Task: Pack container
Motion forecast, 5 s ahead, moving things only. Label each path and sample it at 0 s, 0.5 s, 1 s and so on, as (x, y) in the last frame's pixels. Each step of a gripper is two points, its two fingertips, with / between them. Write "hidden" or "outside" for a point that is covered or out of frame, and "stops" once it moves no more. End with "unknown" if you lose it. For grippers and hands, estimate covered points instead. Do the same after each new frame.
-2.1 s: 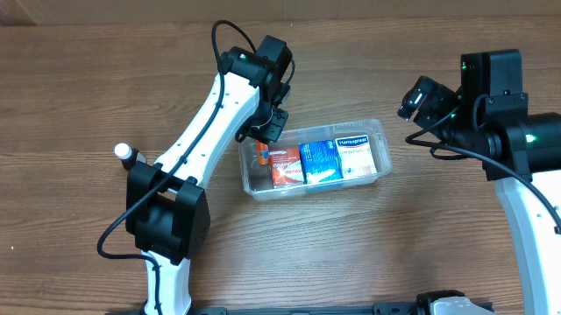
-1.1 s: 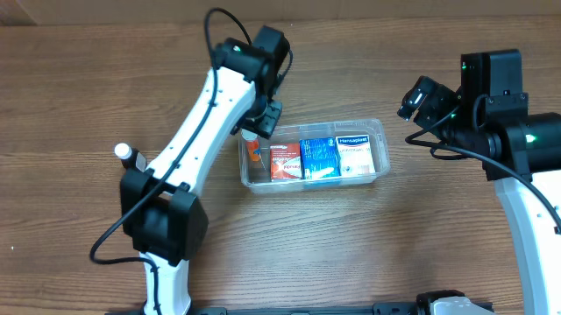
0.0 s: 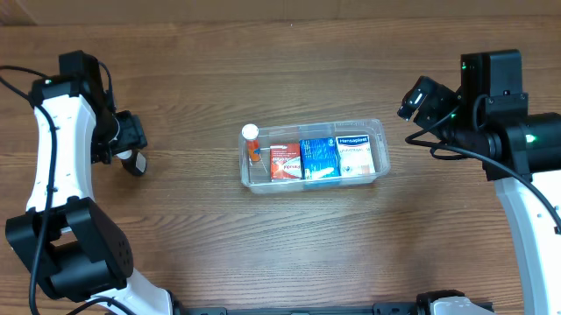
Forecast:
dark bottle with white cap: (131, 161) (131, 161) (133, 161) (168, 148) (249, 133) (272, 155) (265, 170) (261, 173) stops
robot's left gripper: (106, 158)/(140, 147) (113, 155)/(138, 147) (116, 160)/(129, 155) (134, 130)/(146, 127) (256, 131)/(266, 139) (261, 149)/(267, 157) (257, 163)/(263, 171) (253, 164)/(260, 172) (253, 164)/(259, 172) (253, 166)/(260, 174) (247, 163)/(261, 179)

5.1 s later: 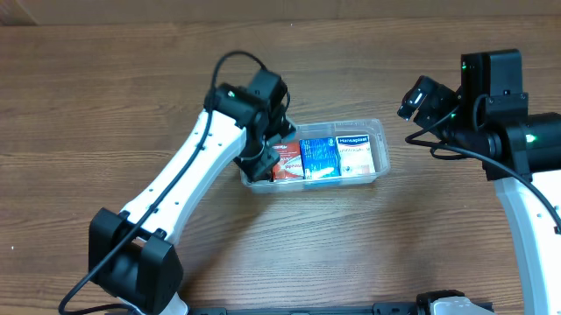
robot's left gripper: (246, 159)/(262, 176) (206, 130)/(228, 138) (120, 176)/(190, 184) (120, 177)/(190, 185) (143, 167)/(201, 171) (146, 209)/(198, 209) (156, 209)/(204, 209) (162, 202)/(208, 203) stops
robot's right gripper: (405, 99)/(451, 124) (405, 99)/(451, 124) (405, 99)/(451, 124) (405, 99)/(451, 124) (405, 100)/(451, 124) (405, 100)/(451, 124) (405, 100)/(451, 124) (405, 99)/(451, 124) (405, 99)/(451, 124) (439, 126)/(509, 127) (413, 194)/(470, 193)

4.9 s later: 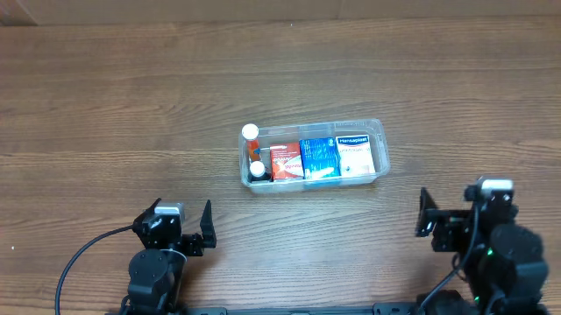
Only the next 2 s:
robot's right gripper: (420, 191)/(479, 190) (393, 203)/(440, 200) (382, 208)/(426, 202) stops

